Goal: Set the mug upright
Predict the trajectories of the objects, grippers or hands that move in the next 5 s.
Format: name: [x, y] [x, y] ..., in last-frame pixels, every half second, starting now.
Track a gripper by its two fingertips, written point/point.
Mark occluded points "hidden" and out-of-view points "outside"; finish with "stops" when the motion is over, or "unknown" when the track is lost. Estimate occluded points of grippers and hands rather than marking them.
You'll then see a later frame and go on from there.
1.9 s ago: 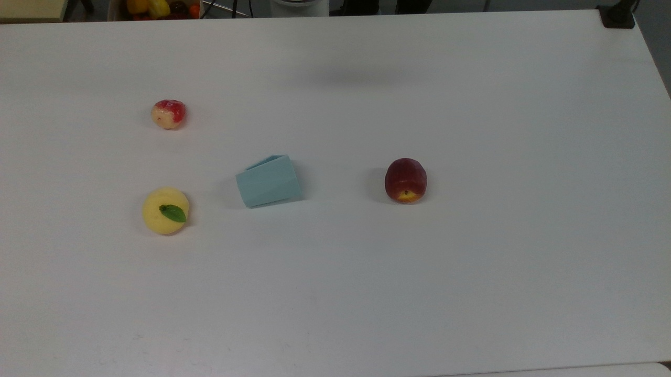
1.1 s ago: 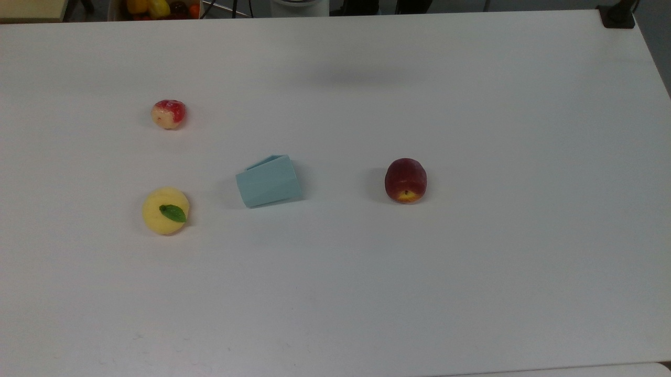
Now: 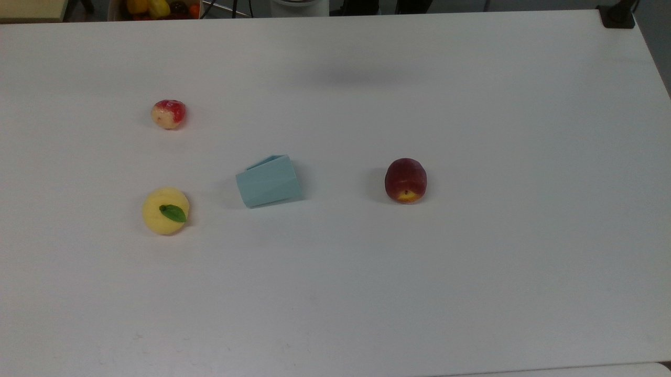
gripper: outside outside outside [254, 11]/[313, 9] [257, 66]/[312, 70] [271, 108]/[318, 118] [273, 139]/[315, 152] [270, 156]/[309, 172] [246, 163]/[284, 179] [242, 173]/[261, 181] [249, 178]/[258, 182]

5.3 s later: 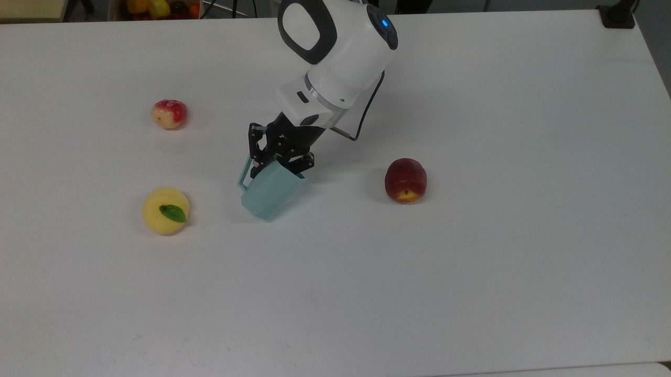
light blue hexagonal mug: [272, 190] [290, 185] [296, 168] [287, 143] [275, 135] stops
gripper: [253, 176]/[260, 179] [275, 174]/[281, 177] [277, 159]/[283, 162] [271, 131]/[277, 134] [261, 127]/[265, 130] [264, 129]/[268, 131] [264, 129]/[270, 133] [255, 121]/[281, 138] [260, 96]/[299, 112] [267, 32]/[315, 42] outside

